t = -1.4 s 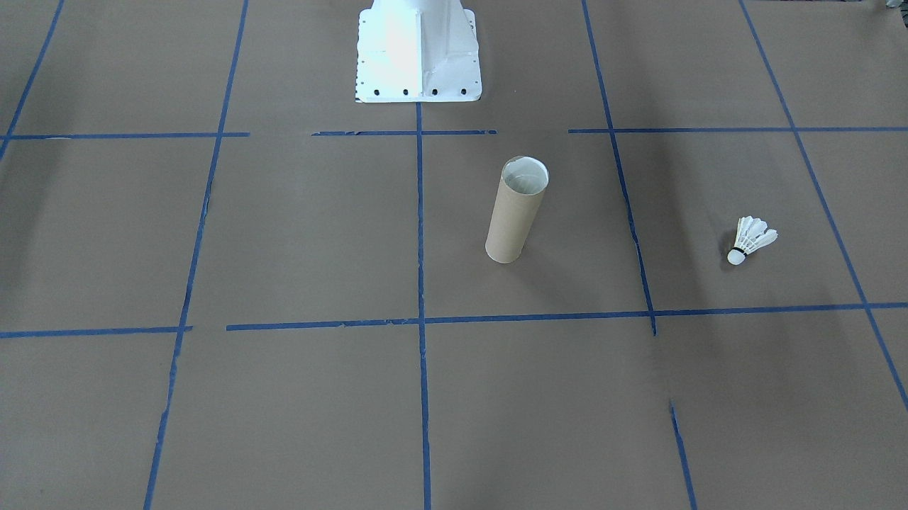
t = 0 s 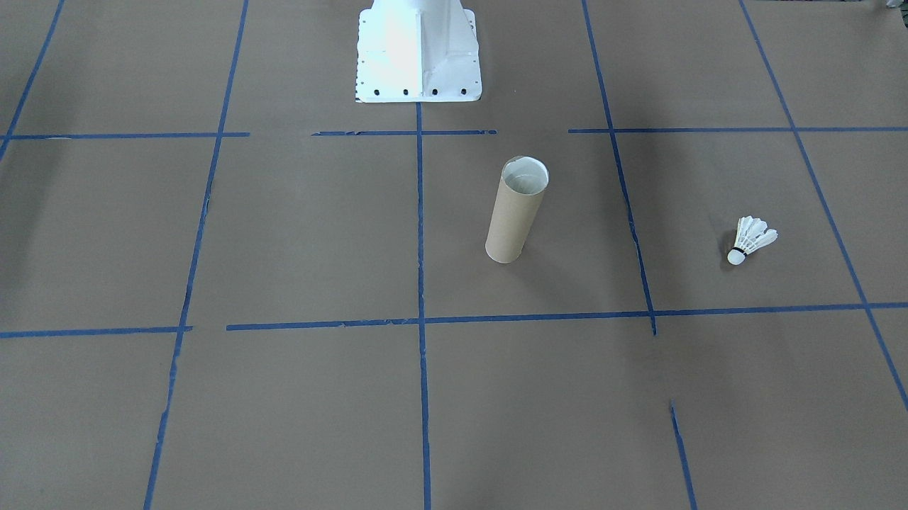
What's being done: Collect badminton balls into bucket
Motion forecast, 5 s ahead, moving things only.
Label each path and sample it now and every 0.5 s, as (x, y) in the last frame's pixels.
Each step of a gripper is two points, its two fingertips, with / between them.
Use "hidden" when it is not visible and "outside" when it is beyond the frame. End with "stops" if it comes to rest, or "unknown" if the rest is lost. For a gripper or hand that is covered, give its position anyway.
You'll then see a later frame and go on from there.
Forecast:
white feather shuttlecock: (751, 239) (751, 239) (751, 239) (751, 239) (751, 239) (751, 239) (751, 239) (751, 239) (746, 229) (737, 210) (728, 190)
black two-finger gripper: outside outside outside (825, 175)/(853, 178) (794, 195)/(817, 197) (764, 213)/(784, 215) (743, 227)/(760, 230) (738, 234)/(751, 237) (732, 228)/(742, 230) (727, 207)/(735, 210) (721, 187)/(728, 190)

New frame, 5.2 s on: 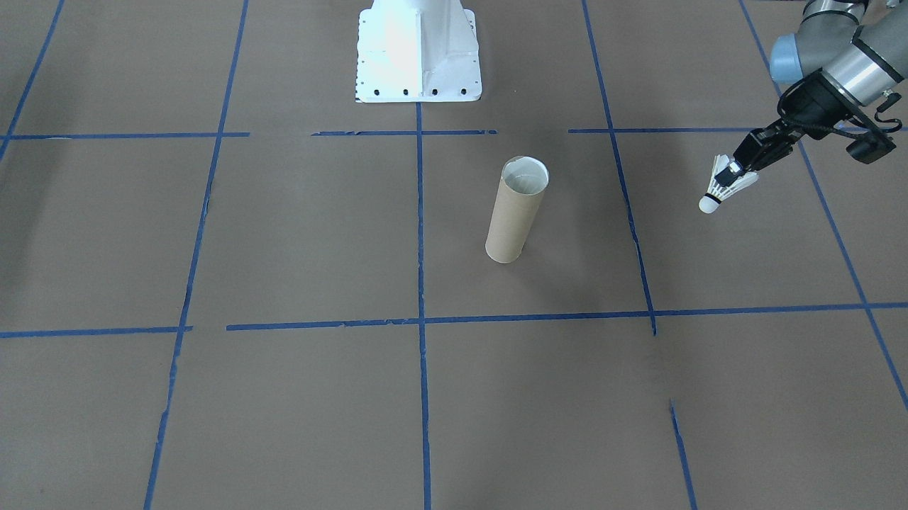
white feather shuttlecock: (725, 183) (718, 160) (697, 140) (636, 130) (575, 120) (542, 114) (553, 117) (557, 124) (547, 134) (540, 142) (533, 157)
black two-finger gripper: (719, 180)/(725, 183) (709, 155)/(715, 158) (685, 135)/(690, 138) (621, 126)/(626, 128) (557, 117)/(561, 118) (522, 113)/(526, 113) (532, 117)/(536, 117) (535, 125)/(539, 125) (526, 136)/(531, 136) (519, 145)/(524, 145) (508, 145)/(530, 149)

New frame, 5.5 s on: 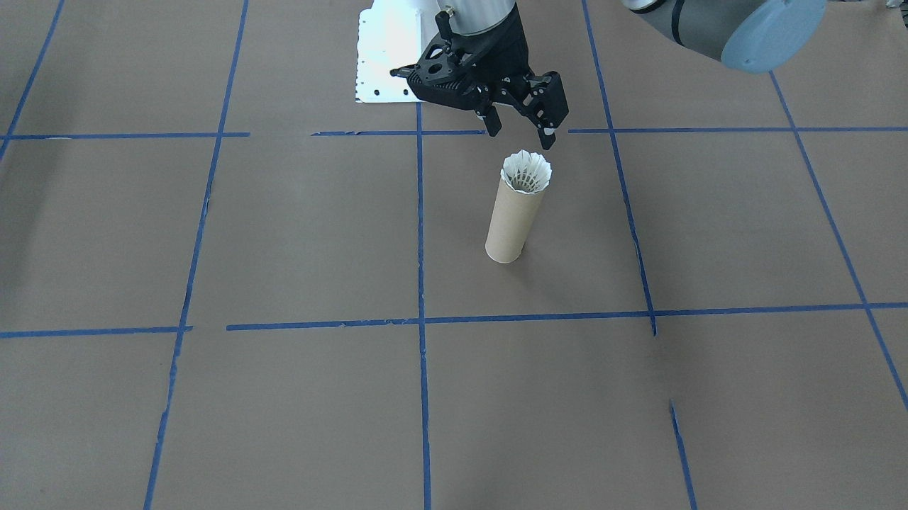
black two-finger gripper: (492, 135)/(548, 147) (525, 115)/(592, 128) (616, 144)/(689, 162) (697, 170)/(773, 193) outside outside outside outside outside outside outside

